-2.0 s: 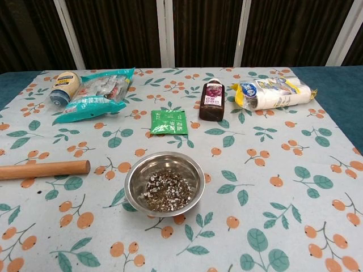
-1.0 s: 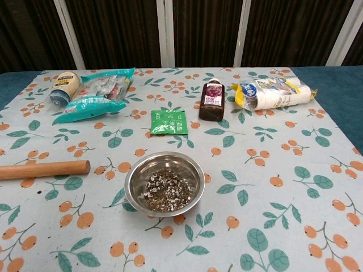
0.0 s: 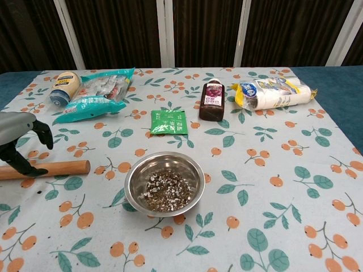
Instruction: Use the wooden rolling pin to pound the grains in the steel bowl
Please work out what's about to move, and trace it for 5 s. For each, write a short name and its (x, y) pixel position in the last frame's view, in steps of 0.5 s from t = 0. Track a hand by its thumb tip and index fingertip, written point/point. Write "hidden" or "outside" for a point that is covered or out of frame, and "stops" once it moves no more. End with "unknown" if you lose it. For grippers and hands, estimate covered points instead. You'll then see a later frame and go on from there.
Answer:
wooden rolling pin: (41, 169) (41, 169) (41, 169) (41, 170) (44, 169) (38, 143) (37, 117) (51, 83) (48, 62) (47, 66) (60, 68)
left robot hand: (47, 172)/(50, 148) (62, 176)/(63, 157) (73, 176)/(70, 160) (71, 175)/(67, 160) (82, 162)/(73, 149) (74, 124)/(64, 104) (64, 92)/(48, 69) (64, 59)/(47, 43) (54, 36)/(33, 18) (53, 40)/(32, 23) (66, 39)/(47, 24)

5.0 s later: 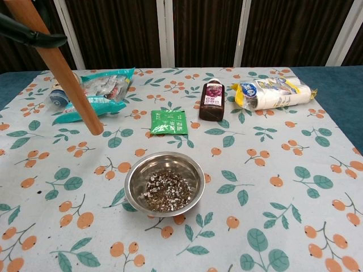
wooden rolling pin: (60, 68) (103, 67) (137, 81) (154, 92) (152, 106) (153, 122) (158, 115) (158, 116) (157, 123) (158, 110) (153, 128)
left robot hand: (66, 39)/(47, 24) (111, 34)/(92, 21) (151, 50)/(133, 36) (171, 62)/(153, 49) (171, 79)/(153, 65) (172, 100)/(157, 88) (179, 93)/(162, 85) (179, 94)/(162, 85) (176, 101)/(159, 93) (179, 87)/(161, 79) (172, 105)/(157, 97)

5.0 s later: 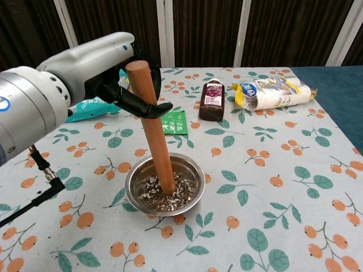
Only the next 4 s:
wooden rolling pin: (153, 128) (158, 112) (141, 72) (40, 50) hidden hidden (6, 113) (10, 117) (49, 124)
left robot hand: (172, 105)/(157, 97) (178, 87)/(161, 80) (161, 44)/(143, 35) (49, 16)/(27, 2) outside outside (26, 121)/(22, 106) (26, 124)/(36, 83) (17, 126)/(31, 67)

